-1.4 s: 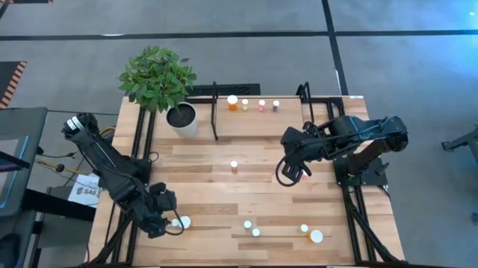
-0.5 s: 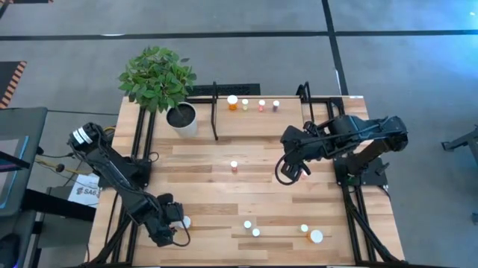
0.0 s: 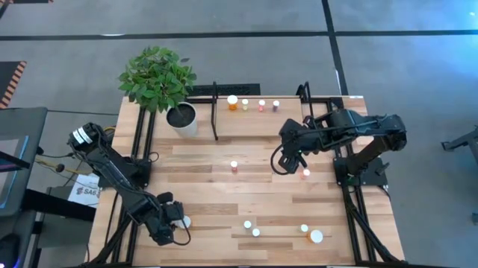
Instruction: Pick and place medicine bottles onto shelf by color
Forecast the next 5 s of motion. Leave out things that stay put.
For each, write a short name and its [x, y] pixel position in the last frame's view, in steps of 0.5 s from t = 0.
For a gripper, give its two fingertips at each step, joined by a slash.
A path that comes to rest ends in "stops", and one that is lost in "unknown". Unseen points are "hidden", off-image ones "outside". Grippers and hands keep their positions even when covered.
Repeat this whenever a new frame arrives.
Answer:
robot's left gripper: [177, 219]/[177, 226] [174, 215]/[175, 220] [178, 197]/[179, 202] [190, 173]/[191, 178] [216, 144]/[218, 149] [238, 135]/[238, 140] [233, 118]/[235, 122] stops
robot's right gripper: [283, 152]/[290, 141] [283, 151]/[289, 140] [284, 147]/[288, 135] [287, 127]/[291, 115] [299, 106]/[304, 94] [308, 93]/[314, 83] [312, 88]/[319, 79] [304, 87]/[311, 77] [293, 86]/[300, 75] [289, 91]/[295, 80] [286, 96]/[291, 84]

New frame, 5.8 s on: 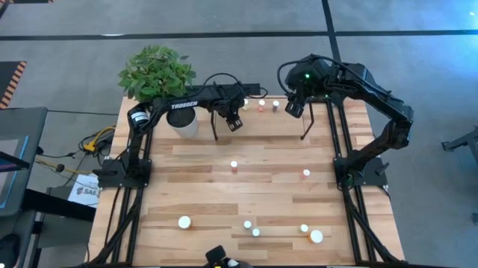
small yellow bottle: [245, 105] [244, 104] [242, 108] [239, 112] stops
robot's left gripper: [230, 112]/[234, 118] [232, 108]/[237, 115] [236, 114]/[240, 120] [250, 108]/[254, 116] [248, 107]/[252, 115] [216, 110]/[220, 119] [231, 113]/[235, 122] [225, 109]/[228, 118] [201, 121]/[204, 130] [188, 132]/[193, 141] [189, 133]/[194, 140]
robot's right gripper: [284, 95]/[290, 84] [284, 95]/[290, 84] [284, 95]/[290, 84] [284, 95]/[290, 84] [284, 95]/[290, 84] [284, 95]/[290, 83] [275, 86]/[282, 75] [270, 84]/[277, 73] [264, 90]/[272, 81] [249, 105]/[256, 97] [247, 110]/[247, 100]

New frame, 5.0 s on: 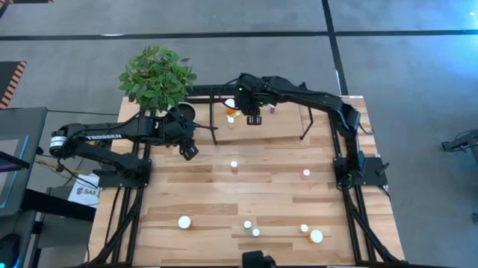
robot's left gripper: [189, 133]/[194, 140] [187, 128]/[194, 134] stops
robot's right gripper: [247, 110]/[247, 100] [242, 107]/[242, 100] [236, 108]/[237, 101] [240, 117]/[241, 107] [238, 117]/[238, 108] [238, 118]/[238, 109] [236, 120]/[236, 111] [236, 120]/[237, 112] [239, 120]/[240, 115] [243, 118]/[244, 113] [250, 115]/[250, 110]

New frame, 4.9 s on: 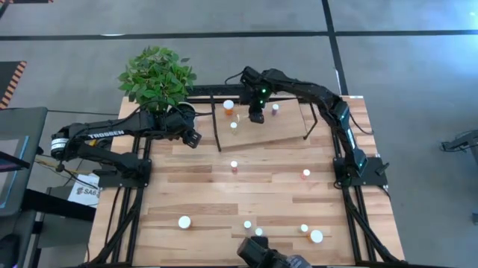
small yellow bottle: hidden [249, 100] hidden hidden [235, 122] [233, 121] [231, 120] [229, 119] [227, 119] [215, 141] hidden
robot's left gripper: [186, 127]/[193, 131] [189, 123]/[196, 128] [205, 119]/[210, 127] [219, 120]/[221, 130] [224, 114]/[226, 124] [222, 109]/[226, 124] [223, 111]/[226, 123] [224, 116]/[225, 120] [224, 116]/[225, 121] [221, 140]/[223, 143] [185, 161]/[187, 165]
robot's right gripper: [249, 118]/[249, 114] [253, 104]/[254, 99] [250, 126]/[251, 120] [245, 132]/[245, 126] [236, 126]/[236, 120] [233, 123]/[234, 116] [233, 124]/[233, 117] [233, 124]/[234, 117] [251, 123]/[254, 113] [259, 132]/[262, 122] [262, 138]/[265, 128]

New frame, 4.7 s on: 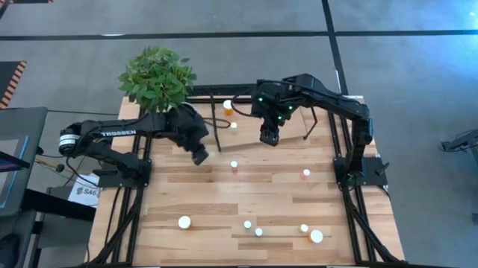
small yellow bottle: [209, 153] hidden hidden hidden hidden [173, 174] stops
robot's left gripper: [206, 151]/[208, 154] [179, 170]/[182, 173] [169, 177]/[173, 179] [169, 176]/[173, 178] [169, 176]/[176, 181] [171, 171]/[179, 176] [173, 163]/[181, 169] [191, 140]/[198, 148] [190, 134]/[196, 143] [174, 128]/[182, 136] [176, 127]/[185, 133]
robot's right gripper: [262, 136]/[264, 126] [262, 138]/[265, 127] [263, 136]/[264, 126] [263, 136]/[264, 126] [263, 136]/[264, 126] [262, 136]/[265, 126] [262, 137]/[265, 127] [255, 142]/[258, 132] [255, 141]/[256, 130] [252, 139]/[252, 129] [262, 155]/[261, 146]

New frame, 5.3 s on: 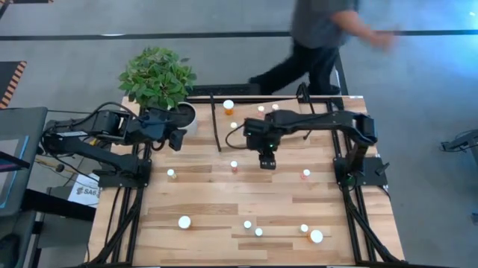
robot's right gripper: [262, 163]/[262, 154] [244, 170]/[246, 161] [237, 173]/[240, 164] [232, 169]/[235, 159] [229, 169]/[232, 160] [228, 169]/[231, 159] [229, 169]/[232, 159] [229, 167]/[231, 161] [232, 164]/[234, 158] [238, 151]/[240, 145] [241, 131]/[244, 126]

